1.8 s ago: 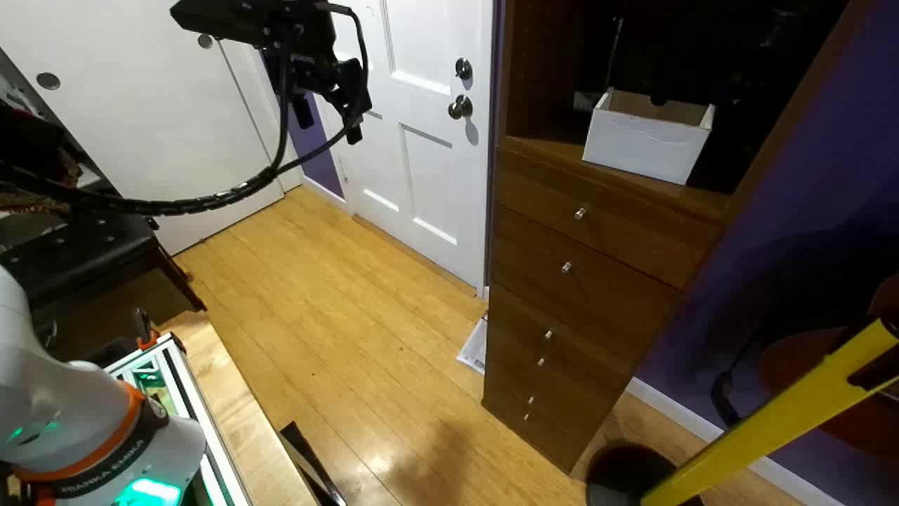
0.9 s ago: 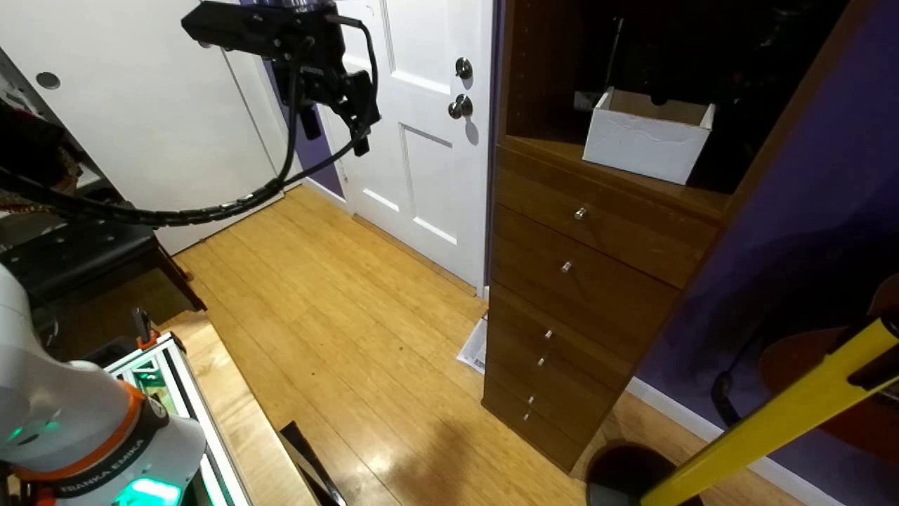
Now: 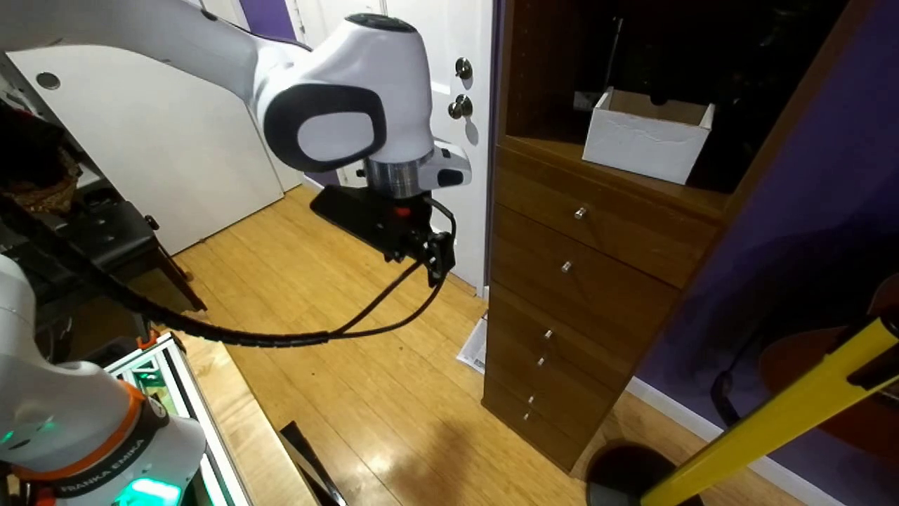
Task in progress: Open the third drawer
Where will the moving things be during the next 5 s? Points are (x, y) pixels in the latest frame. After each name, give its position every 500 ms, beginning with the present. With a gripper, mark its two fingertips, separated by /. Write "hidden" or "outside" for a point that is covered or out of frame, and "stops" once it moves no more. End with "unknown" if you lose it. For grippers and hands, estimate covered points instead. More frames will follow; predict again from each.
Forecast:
gripper: (433, 283)/(392, 261) (457, 332)/(419, 307) (481, 356)/(447, 328) (501, 363)/(467, 335) (514, 358)/(479, 332) (541, 367)/(506, 344) (556, 361)/(521, 340) (558, 352)/(531, 336) (553, 348)/(539, 338) (547, 342)/(542, 338) (545, 344)/(540, 341)

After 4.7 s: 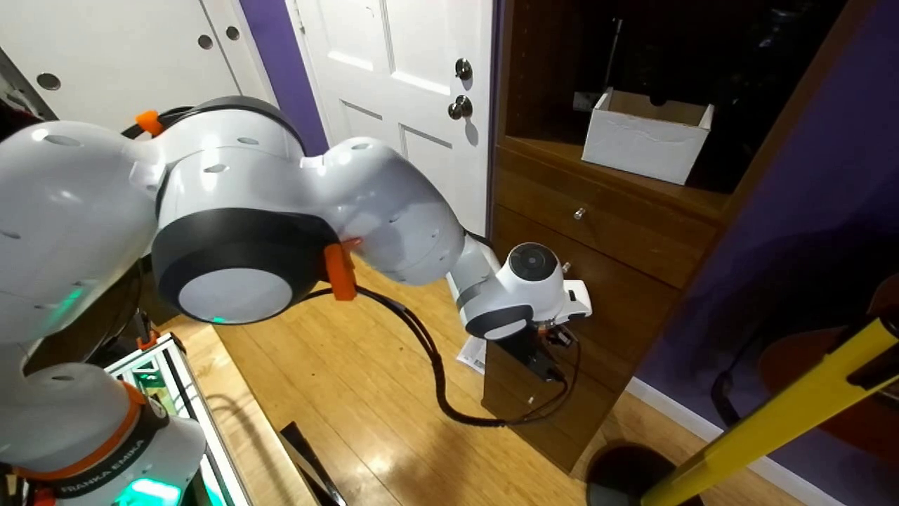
brown wooden drawer with metal knob: (553, 339) (551, 345) (549, 351) (545, 357) (542, 363) stops
gripper: (547, 342)/(542, 339) (542, 347)/(537, 344) (531, 360)/(526, 356) (518, 377)/(513, 373) (507, 391)/(502, 387) (466, 416)/(450, 403) (440, 433)/(410, 404) (472, 422)/(438, 392) (514, 386)/(483, 365) (510, 344)/(501, 339) (503, 349)/(503, 349)

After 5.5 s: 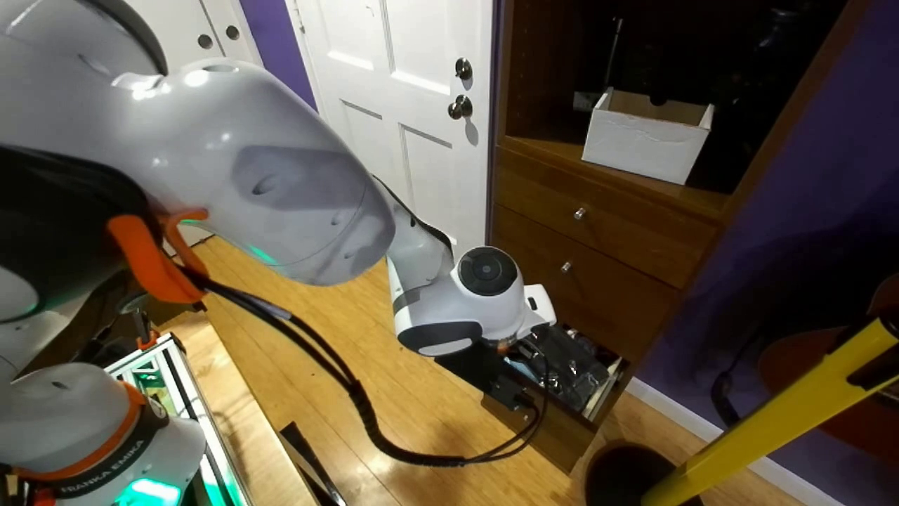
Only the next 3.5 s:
brown wooden drawer with metal knob: (539, 368) (537, 370) (528, 380) stops
gripper: (503, 354)/(502, 354) (501, 357)/(500, 357) (484, 373)/(484, 373) (478, 375)/(478, 374) (495, 363)/(495, 362) (482, 332)/(480, 331) (458, 292)/(436, 275) (444, 281)/(415, 255)

